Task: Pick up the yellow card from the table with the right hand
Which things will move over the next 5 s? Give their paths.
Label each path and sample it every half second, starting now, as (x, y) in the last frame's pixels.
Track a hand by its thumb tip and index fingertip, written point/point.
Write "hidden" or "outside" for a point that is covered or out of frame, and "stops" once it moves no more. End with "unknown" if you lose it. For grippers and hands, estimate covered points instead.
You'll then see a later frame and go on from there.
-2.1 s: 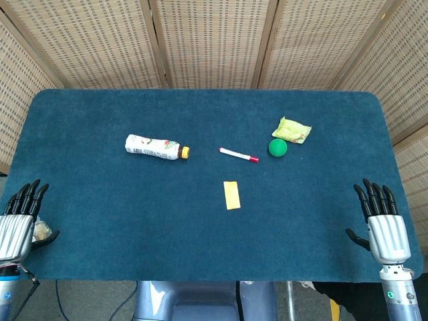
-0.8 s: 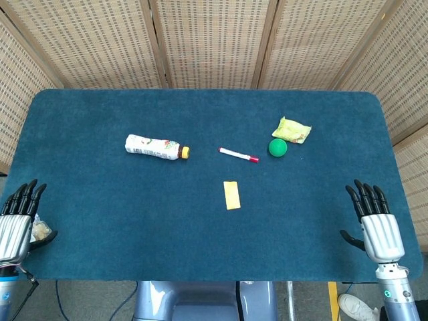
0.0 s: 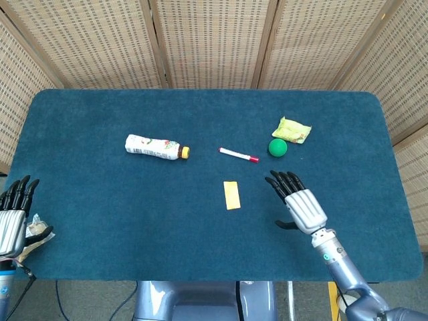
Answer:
right hand: (276, 222)/(265, 177) (250, 217)/(244, 172) (239, 215)/(235, 171) (236, 214)/(232, 172) (235, 213)/(231, 172) (232, 210)/(228, 171) (230, 200)/(225, 163) (230, 201)/(226, 164) (230, 209)/(227, 173) (231, 207)/(227, 173) (232, 203)/(228, 177)

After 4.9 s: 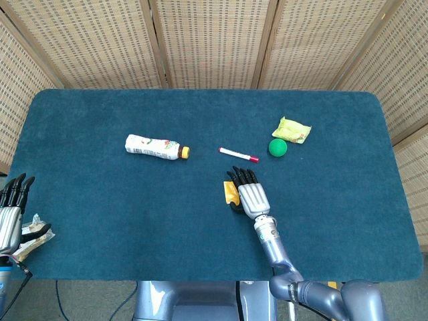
yellow card: (232, 193) (232, 193) (232, 193) (232, 192) (231, 191) (231, 190) (230, 186) (228, 180) (244, 183) (278, 201) (291, 226)
left hand: (51, 224)/(34, 177) (52, 225)/(36, 177) (52, 225)/(37, 177) (53, 225)/(37, 177) (53, 225)/(37, 177) (51, 224)/(35, 177) (50, 223)/(33, 176) (51, 223)/(33, 175) (54, 226)/(39, 178) (58, 230)/(44, 182) (60, 231)/(45, 183)
right hand: (231, 203)/(227, 172) (232, 204)/(233, 196) (233, 204)/(233, 199) (233, 203)/(233, 199) (233, 201)/(232, 198) (230, 195)/(229, 192) (227, 186)/(225, 183) (225, 177)/(224, 174) (245, 179)/(244, 176) (285, 198)/(285, 194) (301, 224)/(301, 219)

